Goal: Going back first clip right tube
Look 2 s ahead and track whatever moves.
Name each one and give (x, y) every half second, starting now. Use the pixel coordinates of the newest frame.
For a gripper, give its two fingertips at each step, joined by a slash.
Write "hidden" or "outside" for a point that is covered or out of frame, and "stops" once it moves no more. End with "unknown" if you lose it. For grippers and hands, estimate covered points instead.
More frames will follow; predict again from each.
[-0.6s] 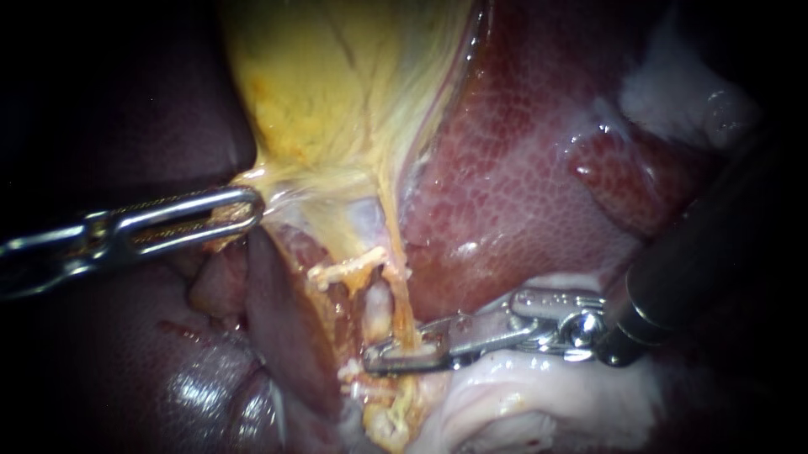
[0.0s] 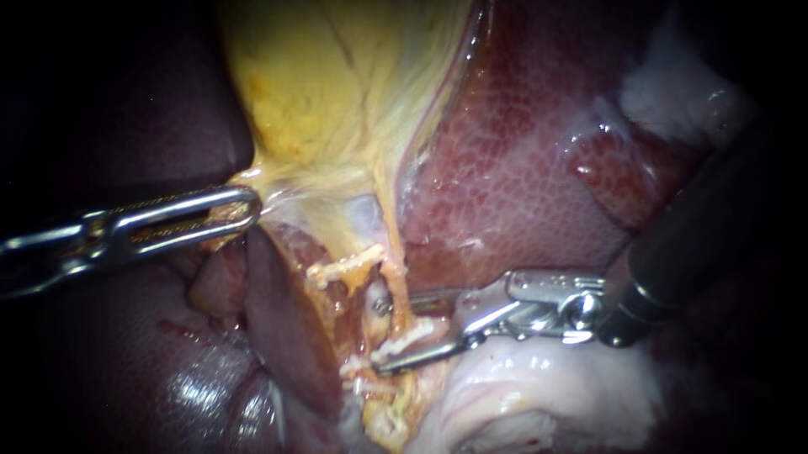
yellow gallbladder: (347, 108) (346, 108) (346, 108) (353, 110) (374, 111)
white surgical clip: (403, 339) (401, 329) (399, 322) (402, 322) (412, 322)
left gripper: (260, 201)/(255, 213) (260, 201)/(255, 214) (260, 202)/(255, 214) (281, 209)/(275, 221) (338, 220)/(331, 231)
right gripper: (377, 305)/(376, 368) (411, 288)/(413, 356) (445, 262)/(451, 338) (476, 225)/(485, 307) (488, 216)/(497, 299)

